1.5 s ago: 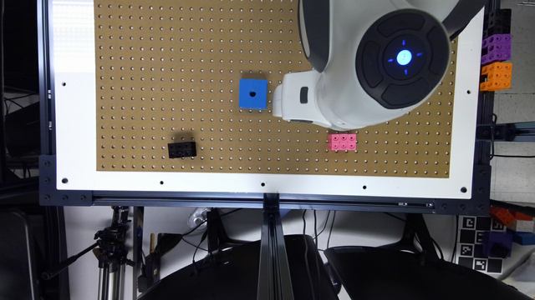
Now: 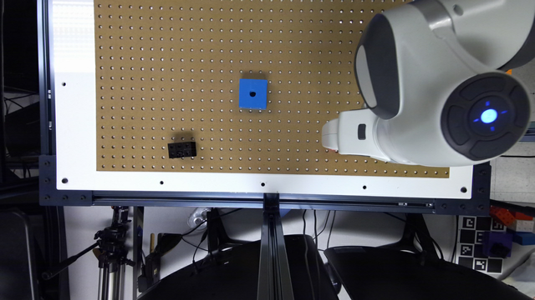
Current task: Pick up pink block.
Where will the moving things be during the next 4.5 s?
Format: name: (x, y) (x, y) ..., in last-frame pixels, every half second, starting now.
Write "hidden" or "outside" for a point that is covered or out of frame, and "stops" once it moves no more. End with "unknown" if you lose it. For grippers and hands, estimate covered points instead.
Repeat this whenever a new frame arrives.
gripper: (363, 140) (352, 141) (344, 141) (342, 140) (346, 144) (345, 145) (344, 145) (344, 145) (351, 146) (357, 146)

